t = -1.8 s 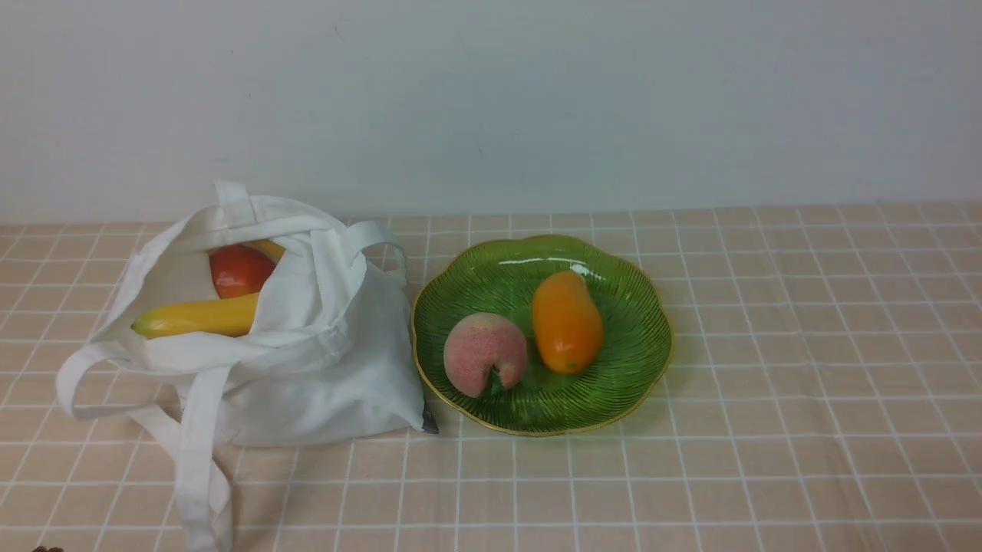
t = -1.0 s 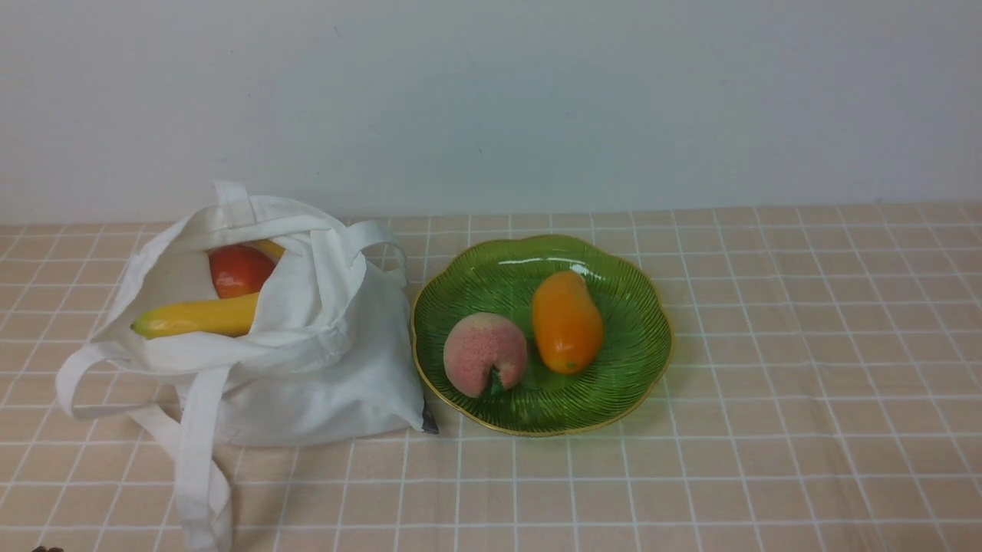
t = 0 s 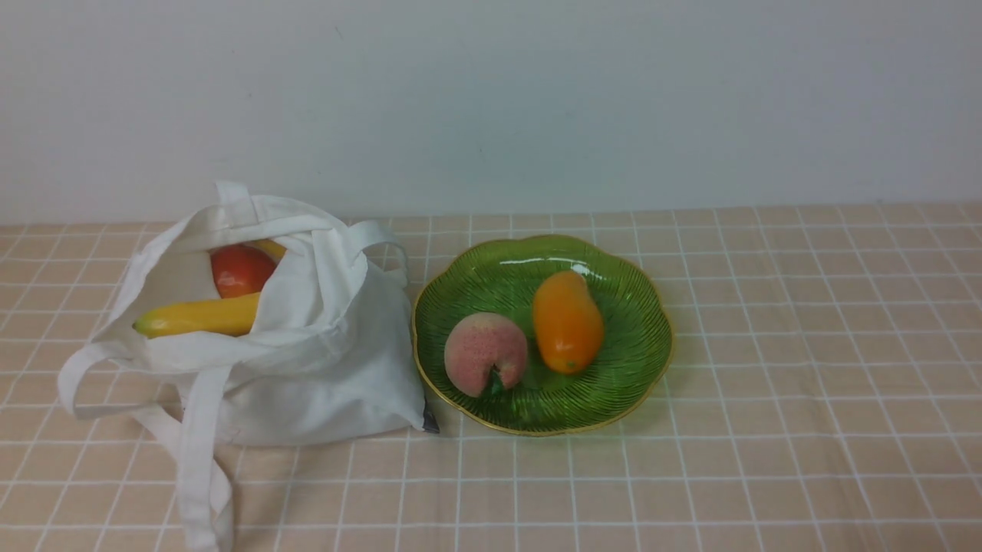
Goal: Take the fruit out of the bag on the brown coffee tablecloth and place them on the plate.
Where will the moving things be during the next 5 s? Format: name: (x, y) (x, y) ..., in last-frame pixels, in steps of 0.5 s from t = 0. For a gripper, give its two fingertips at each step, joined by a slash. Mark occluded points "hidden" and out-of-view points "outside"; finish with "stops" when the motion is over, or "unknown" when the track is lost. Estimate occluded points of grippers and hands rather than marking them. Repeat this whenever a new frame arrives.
yellow banana: (215, 317) (215, 317) (214, 316) (213, 313) (213, 309) (212, 307) (210, 308) (208, 304) (180, 314) (135, 337) (131, 295)
red apple: (242, 274) (242, 274) (242, 274) (240, 274) (237, 274) (236, 274) (239, 273) (237, 273) (231, 274) (221, 276) (222, 276)
robot's left gripper: outside (153, 342)/(153, 342) (162, 303)/(195, 321) (153, 290)/(195, 320) (154, 299)/(197, 327) (191, 324)/(192, 325) (214, 296)/(218, 299) (188, 268)/(228, 318) (189, 305)/(210, 333) (122, 347)/(152, 368) (123, 301)/(162, 316)

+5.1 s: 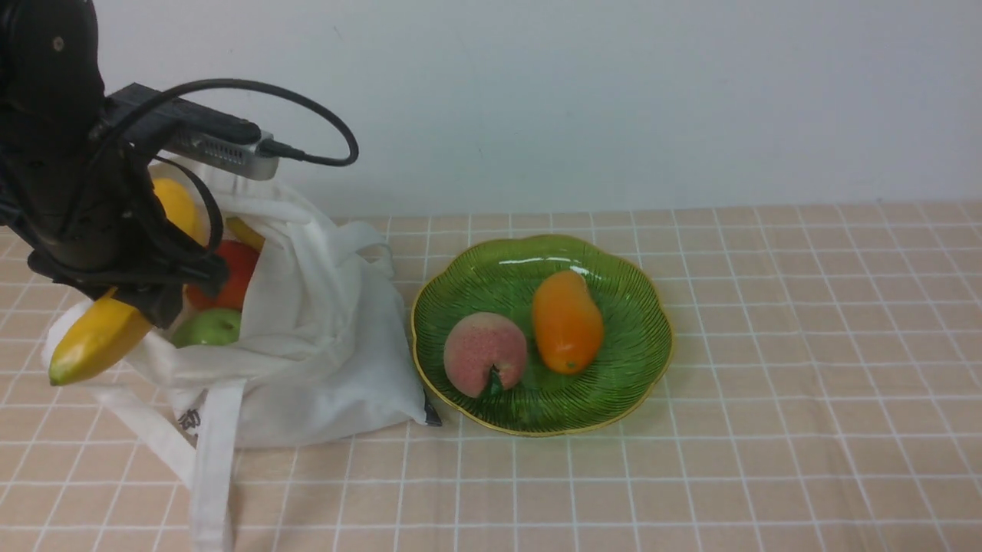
yellow banana: (130, 287) (245, 328) (453, 296) (543, 316) (530, 338) stops
robot's left gripper: (123, 300)/(162, 314) (242, 342)/(279, 345) (442, 323)/(476, 325) (570, 337)/(601, 333) (530, 330)/(597, 323) (451, 197)/(456, 198) (45, 74)/(45, 74) outside outside outside outside

